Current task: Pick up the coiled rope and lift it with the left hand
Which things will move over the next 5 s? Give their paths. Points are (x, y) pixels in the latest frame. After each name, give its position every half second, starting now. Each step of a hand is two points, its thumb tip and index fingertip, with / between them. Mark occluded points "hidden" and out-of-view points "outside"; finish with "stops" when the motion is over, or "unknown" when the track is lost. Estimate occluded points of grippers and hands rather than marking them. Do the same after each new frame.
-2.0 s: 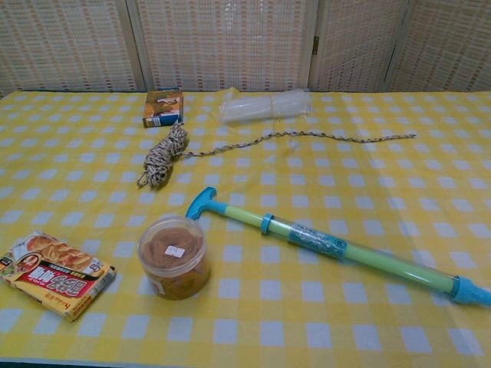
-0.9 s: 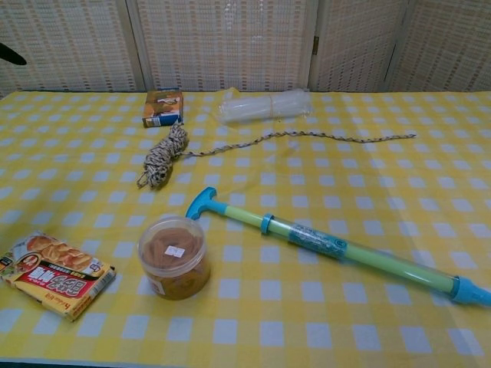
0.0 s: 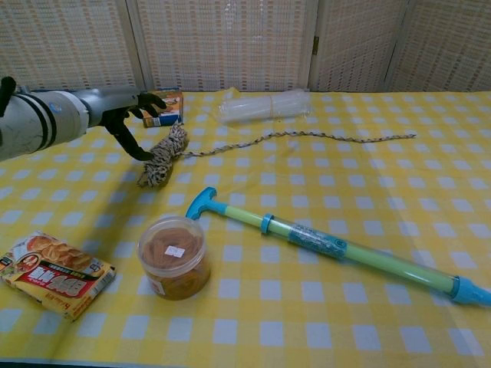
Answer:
coiled speckled rope: (173, 153) (173, 153) (173, 153) (173, 152) (175, 152) (176, 154) (175, 157) (165, 156) (141, 157) (123, 163) (100, 166)
left robot hand: (153, 156)/(166, 107) (167, 163)/(173, 112) (174, 175)/(174, 127) (156, 175)/(154, 138) (163, 171)/(163, 143) (160, 165)/(163, 146) (161, 166)/(163, 148) (150, 163)/(155, 144) (121, 163)/(134, 143) (101, 169)/(117, 148) (73, 173)/(94, 149)
right robot hand: outside outside outside outside outside outside outside outside outside (489, 132)/(446, 81) (399, 146)/(358, 100)

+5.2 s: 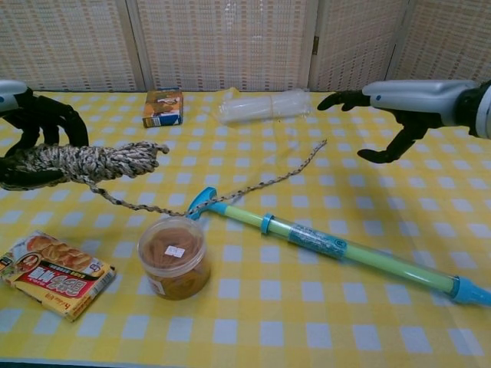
coiled speckled rope: (92, 167) (94, 162) (93, 162) (92, 164) (92, 168) (91, 172) (89, 174) (88, 174) (102, 157) (157, 133) (211, 151)
left robot hand: (63, 174)/(85, 149) (70, 168)/(89, 142) (72, 169)/(90, 143) (70, 172)/(89, 146) (71, 177)/(89, 151) (71, 180)/(88, 154) (69, 183)/(87, 156) (69, 182)/(87, 156) (82, 164)/(98, 138) (134, 143)/(150, 114) (191, 161)/(206, 135)
right robot hand: (357, 153)/(318, 108) (314, 166)/(283, 143) (298, 171)/(277, 159) (291, 176)/(278, 166) (293, 176)/(285, 169) (292, 176)/(289, 171) (292, 176)/(291, 173) (293, 175)/(294, 171) (297, 162)/(297, 158) (295, 123)/(296, 118) (263, 84)/(267, 79)

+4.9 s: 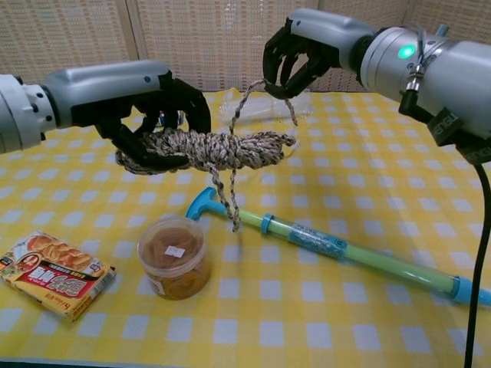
coiled speckled rope: (210, 150) (215, 154) (199, 103) (169, 39) (172, 27) (199, 54) (230, 119) (213, 139) (198, 104) (180, 61) (180, 48)
left robot hand: (189, 160)/(205, 134) (205, 164)/(211, 143) (194, 107)/(191, 94) (157, 30)/(156, 26) (161, 17)/(162, 4) (194, 53)/(196, 21) (215, 132)/(226, 103) (202, 152)/(209, 127) (192, 113)/(191, 90) (175, 62)/(169, 42) (175, 45)/(171, 24)
right robot hand: (265, 87)/(269, 83) (246, 62)/(250, 56) (265, 89)/(269, 83) (301, 125)/(305, 119) (303, 120)/(307, 114) (284, 93)/(288, 87) (253, 50)/(257, 44) (233, 61)/(238, 52) (237, 86)/(244, 78) (247, 96)/(252, 88) (257, 84)/(257, 68)

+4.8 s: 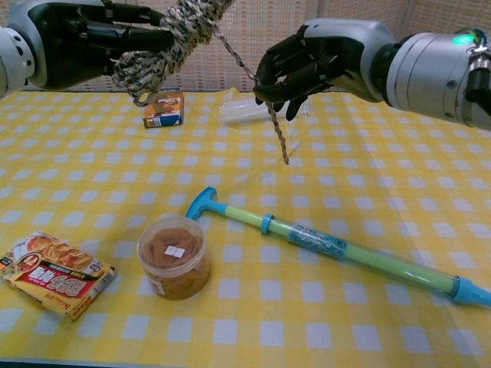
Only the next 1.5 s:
coiled speckled rope: (176, 44) (184, 54) (171, 64) (157, 69)
left robot hand: (174, 39)/(169, 20) (177, 54)/(175, 30) (162, 66)/(161, 41) (148, 75)/(147, 49)
right robot hand: (254, 90)/(259, 83) (261, 75)/(254, 46) (363, 67)/(345, 16) outside

